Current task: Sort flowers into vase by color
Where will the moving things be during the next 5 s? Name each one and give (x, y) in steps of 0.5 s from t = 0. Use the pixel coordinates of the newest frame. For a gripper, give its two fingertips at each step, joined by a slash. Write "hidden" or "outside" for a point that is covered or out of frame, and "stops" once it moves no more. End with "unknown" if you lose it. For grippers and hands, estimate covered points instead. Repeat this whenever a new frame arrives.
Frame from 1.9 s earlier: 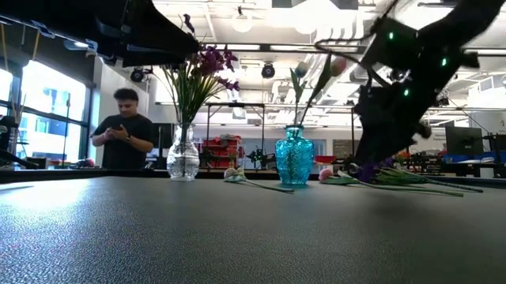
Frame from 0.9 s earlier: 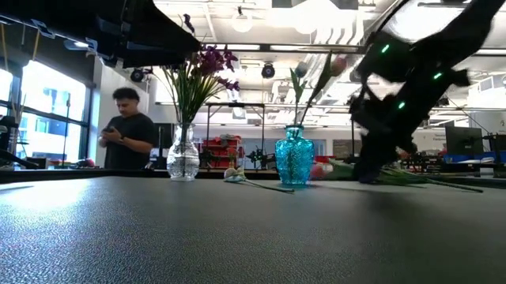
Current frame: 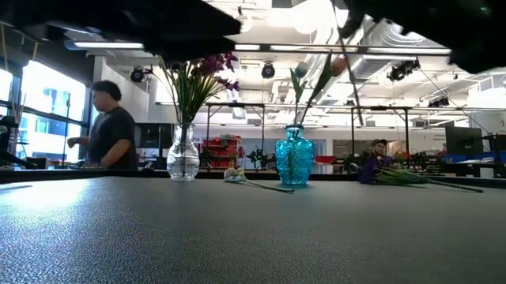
pink tulip: (338, 24) (316, 11) (312, 12) (307, 25) (301, 40) (293, 55) (291, 55) (310, 53) (315, 45) (306, 52) (302, 70)
left gripper: (240, 27)/(235, 46) outside outside outside (308, 14)/(302, 24) (300, 43)/(296, 50) (299, 45)/(295, 51) (275, 71)/(265, 77) (242, 71)/(230, 79) (231, 57)/(220, 68) (232, 56)/(221, 67)
right gripper: (342, 35)/(346, 28) (317, 13)/(322, 9) (313, 12)/(318, 8) (311, 7)/(312, 5) (307, 2)/(305, 1) (306, 15)/(315, 2) (285, 3)/(293, 12) (300, 20)/(309, 26) (308, 30)/(315, 35) (303, 37)/(309, 41) (298, 49)/(305, 53)

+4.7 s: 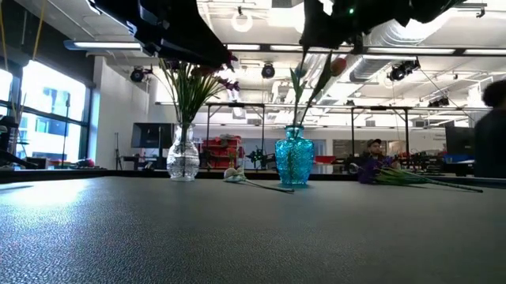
pink tulip: (304, 59) (300, 77) (292, 84) (284, 92) (276, 99) stops
purple flower bunch: (402, 176) (402, 176) (402, 176) (402, 176) (402, 176) (402, 176) (398, 175) (402, 175) (374, 164) (276, 139) (179, 114)
left gripper: (232, 56)/(221, 67) (232, 56)/(221, 67) (231, 55)/(220, 67) (231, 55)/(220, 66) (230, 54)/(219, 65) (230, 54)/(219, 65) (231, 55)/(220, 66) (231, 55)/(220, 67) (204, 60)/(193, 70) (137, 72)/(127, 79) (70, 84)/(61, 87)
right gripper: (300, 42)/(307, 46) (296, 54)/(304, 58) (338, 92)/(347, 92) (379, 129)/(390, 125) (421, 167)/(433, 158) (399, 170)/(421, 166) (396, 180)/(411, 176) (407, 184)/(416, 182) (387, 173)/(394, 171) (288, 149)/(295, 147) (189, 125)/(195, 123)

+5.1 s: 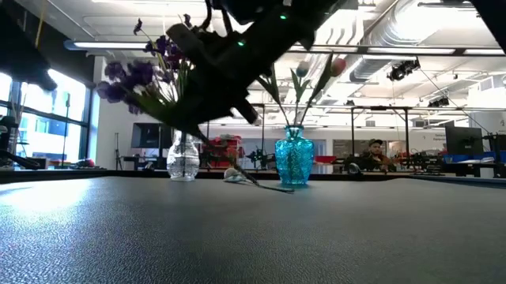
purple flower bunch: (160, 109) (153, 131) (147, 153) (142, 170) (141, 169) (141, 169) (141, 169) (138, 169) (145, 138) (159, 85) (172, 33)
left gripper: (56, 86)/(47, 89) (84, 113)/(86, 105) (112, 140)/(125, 121) (139, 160)/(161, 134) (163, 153)/(185, 132) (176, 151)/(199, 137) (142, 170)/(173, 165) (127, 180)/(161, 181) (131, 154)/(159, 155) (139, 107)/(156, 105) (146, 60)/(153, 55)
right gripper: (169, 121)/(176, 118) (174, 135)/(184, 136) (179, 150)/(192, 153) (194, 164)/(208, 168) (244, 174)/(249, 174) (285, 182)/(282, 178) (285, 176)/(282, 170) (285, 174)/(281, 166) stops

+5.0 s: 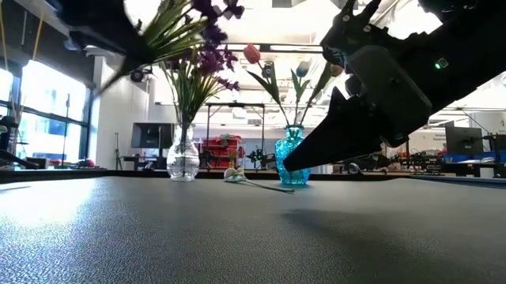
purple flower bunch: (172, 33) (190, 29) (198, 8) (177, 20) (170, 38) (173, 41) (176, 44) (179, 50) (181, 59) (180, 69) (177, 79)
left gripper: (146, 60)/(153, 55) (177, 53)/(186, 47) outside (174, 34)/(181, 30) (171, 52)/(178, 48) (175, 53)/(182, 49) (179, 53)/(186, 51) (182, 57)/(189, 55) (182, 66)/(189, 64) (179, 77)/(185, 75) (173, 89)/(179, 87)
right gripper: (288, 170)/(283, 163) (286, 170)/(282, 163) (284, 167)/(280, 159) (281, 162)/(277, 153) (273, 151)/(268, 141) (264, 144)/(259, 134) (255, 137)/(250, 127) (247, 126)/(245, 122) (239, 111)/(246, 121) (230, 97)/(241, 114) (225, 89)/(236, 108)

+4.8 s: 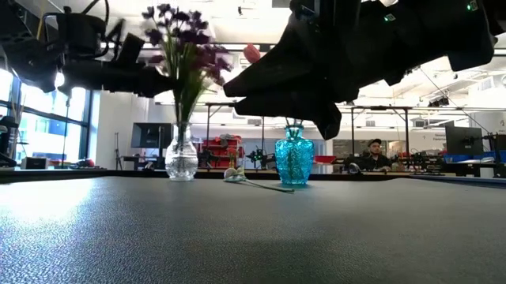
purple flower bunch: (178, 74) (176, 87) (174, 95) (174, 96) (172, 96) stops
white tulip: (251, 181) (251, 181) (251, 181) (251, 181) (251, 181) (251, 181) (251, 181) (251, 181) (251, 181) (276, 183) (299, 185)
left gripper: (176, 84)/(182, 82) (169, 96)/(176, 94) (168, 108)/(175, 106) (168, 115)/(176, 111) (159, 97)/(165, 93) (150, 78)/(154, 74) (141, 60)/(143, 56) (135, 89)/(136, 80) (151, 97)/(148, 97) (166, 87)/(160, 96) (167, 83)/(163, 94)
right gripper: (225, 89)/(236, 108) (225, 89)/(236, 108) (225, 89)/(236, 108) (225, 91)/(236, 109) (254, 108)/(257, 116) (282, 125)/(278, 123) (310, 142)/(299, 130) (282, 161)/(266, 156) (264, 179)/(254, 176) (290, 189)/(291, 185) (299, 178)/(291, 176)

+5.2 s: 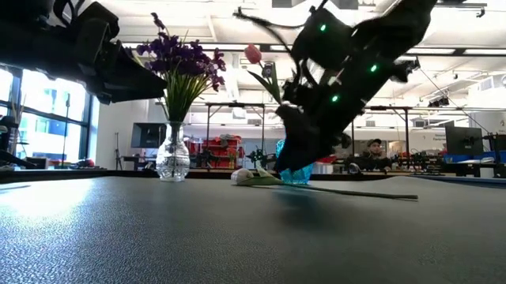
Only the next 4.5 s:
white tulip: (304, 185) (304, 185) (304, 185) (304, 185) (300, 183) (274, 90) (271, 27) (278, 12) (284, 11) (273, 27)
left gripper: (167, 84)/(164, 95) (167, 83)/(164, 95) (167, 82)/(164, 95) (167, 81)/(164, 95) (162, 84)/(161, 98) (157, 79)/(159, 92) (217, 29)/(222, 43) outside outside (278, 17)/(275, 24)
right gripper: (291, 170)/(275, 170) (281, 182)/(276, 179) (272, 185)/(274, 182) (275, 187)/(278, 184) (278, 186)/(281, 183) (259, 73)/(264, 75) (270, 10)/(275, 13) outside outside (262, 1)/(268, 5)

